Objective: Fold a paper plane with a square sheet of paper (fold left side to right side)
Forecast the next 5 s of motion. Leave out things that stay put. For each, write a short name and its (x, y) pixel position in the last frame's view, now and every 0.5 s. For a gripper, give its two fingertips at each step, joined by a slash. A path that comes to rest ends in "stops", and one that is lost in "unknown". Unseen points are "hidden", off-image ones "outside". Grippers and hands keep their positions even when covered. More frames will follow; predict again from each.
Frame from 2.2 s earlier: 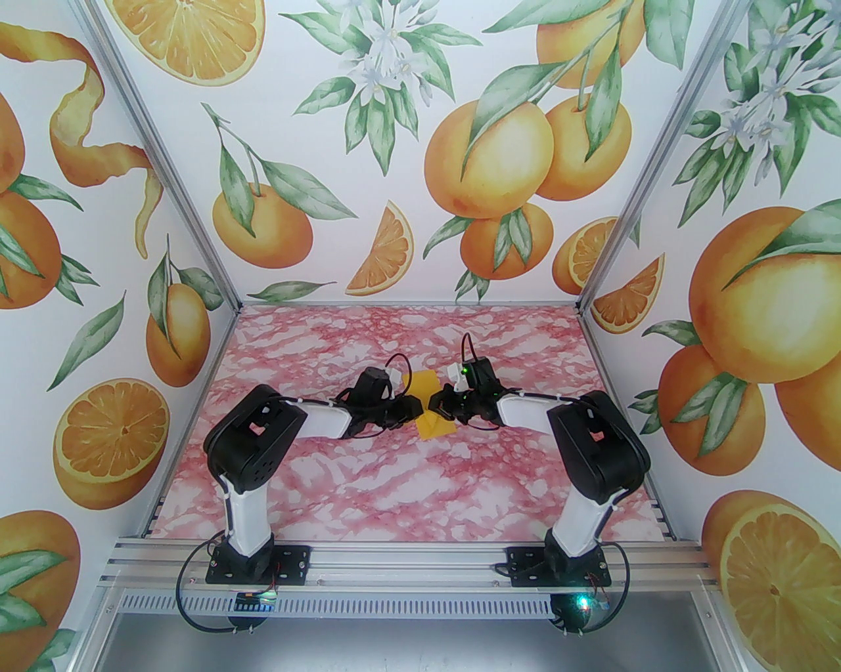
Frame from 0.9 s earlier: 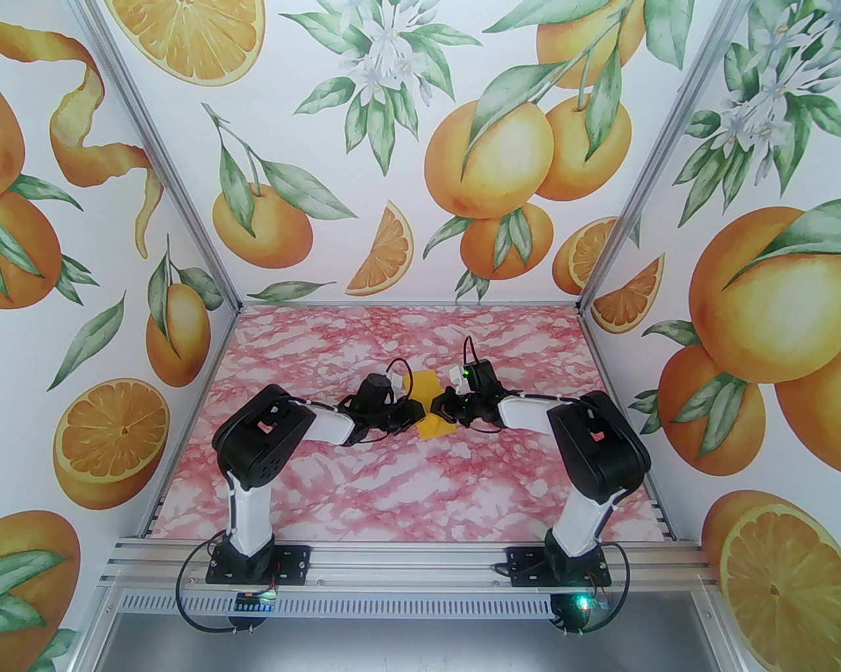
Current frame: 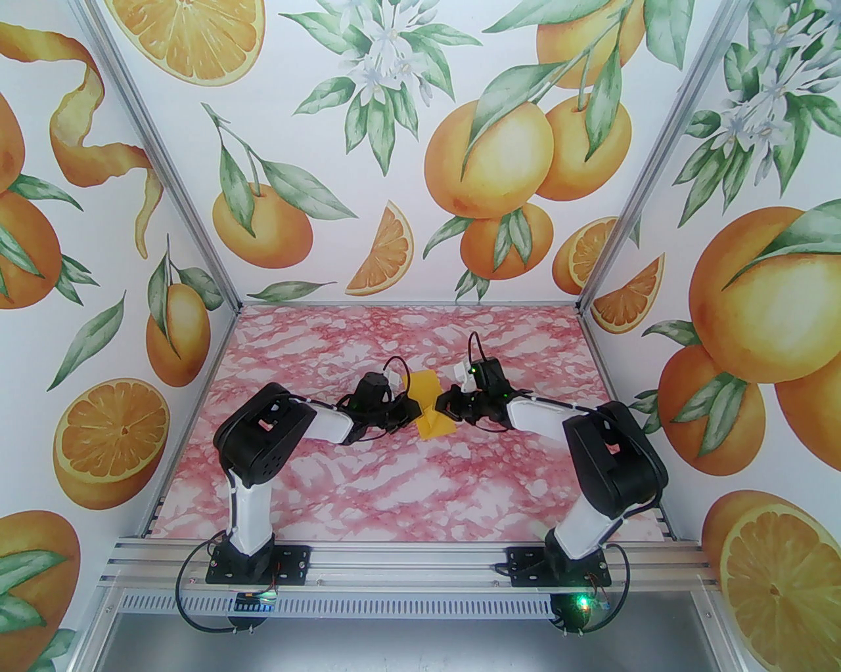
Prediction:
right gripper: (435, 411)/(435, 406) (435, 415)/(435, 410) (435, 417)/(435, 412) (435, 417)/(435, 412) (435, 417)/(435, 412) (435, 417)/(435, 412) (434, 417)/(434, 412) (431, 417)/(431, 412) (427, 417)/(427, 412) stops

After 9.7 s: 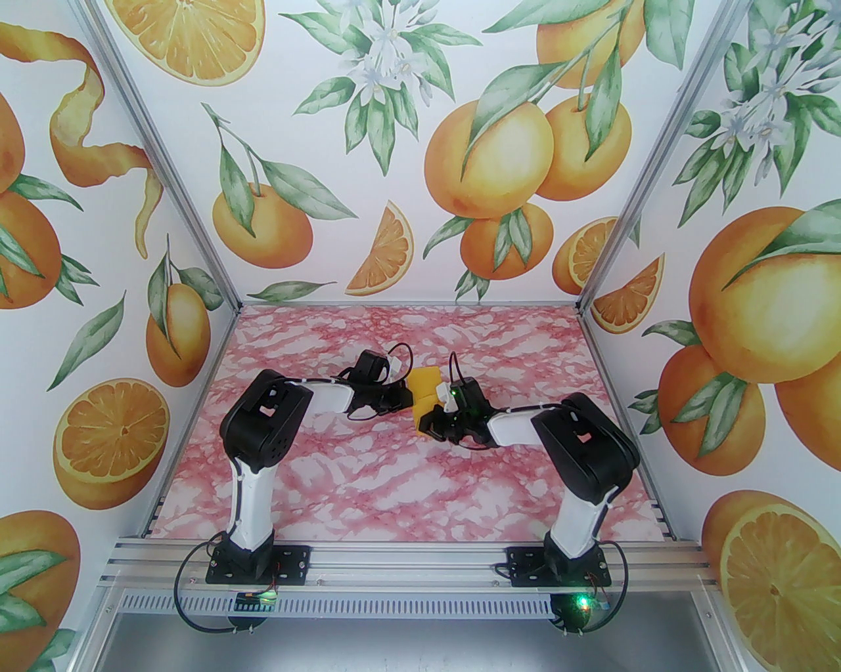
left gripper: (413, 406)/(413, 400) (413, 406)/(413, 400) (413, 406)/(413, 400) (413, 406)/(413, 400) (413, 406)/(413, 400) (413, 406)/(413, 400) (413, 406)/(413, 400) (413, 406)/(413, 400) (414, 404)/(414, 398) (420, 403)/(420, 397) (427, 415)/(428, 409)
right gripper: (419, 430)/(419, 425) (419, 437)/(419, 432) (422, 430)/(421, 424) (425, 422)/(424, 417) (427, 414)/(426, 409) stops

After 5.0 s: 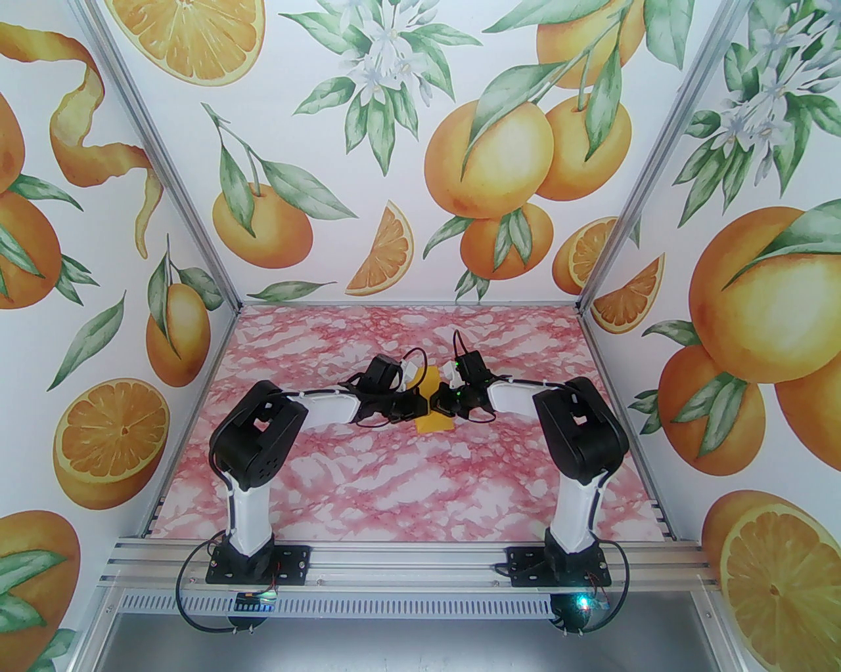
left gripper: (427, 415)/(428, 410) (424, 424)/(425, 419) (423, 427)/(423, 421) (423, 427)/(423, 421) (423, 427)/(423, 421) (423, 427)/(423, 421) (420, 431)/(421, 425) (413, 430)/(414, 423) (413, 406)/(412, 400) (419, 385)/(418, 380) (422, 389)/(421, 384)
right gripper: (430, 408)/(430, 403) (430, 408)/(430, 403) (430, 408)/(430, 403) (434, 405)/(434, 399) (445, 396)/(445, 390) (448, 394)/(448, 389) (433, 410)/(433, 405) stops

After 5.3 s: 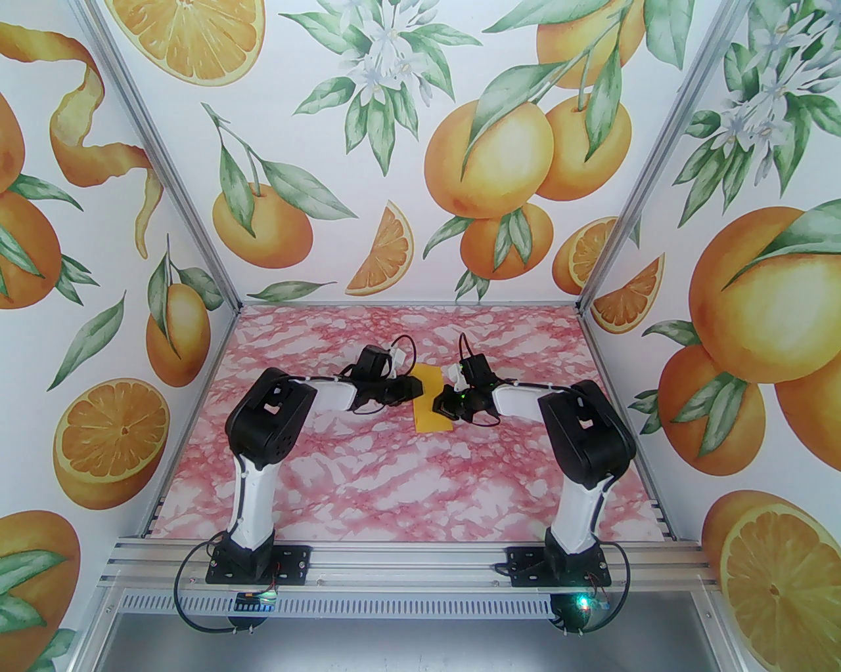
yellow folded paper: (431, 399) (429, 397) (409, 386) (379, 372) (387, 383) (394, 394) (400, 403) stops
left gripper: (423, 395)/(422, 388) (417, 411)/(417, 404) (402, 402)/(402, 396) (383, 397)/(378, 390) (385, 405)/(382, 398) (387, 413)/(387, 407) (390, 420)/(391, 413) stops
right gripper: (432, 411)/(432, 406) (435, 406)/(435, 400) (446, 387)/(448, 379) (453, 386)/(455, 380) (440, 390)/(442, 383) (427, 393)/(428, 386) (416, 395)/(418, 388) (416, 395)/(417, 388) (409, 401)/(410, 395) (398, 412)/(400, 407) (399, 414)/(400, 409)

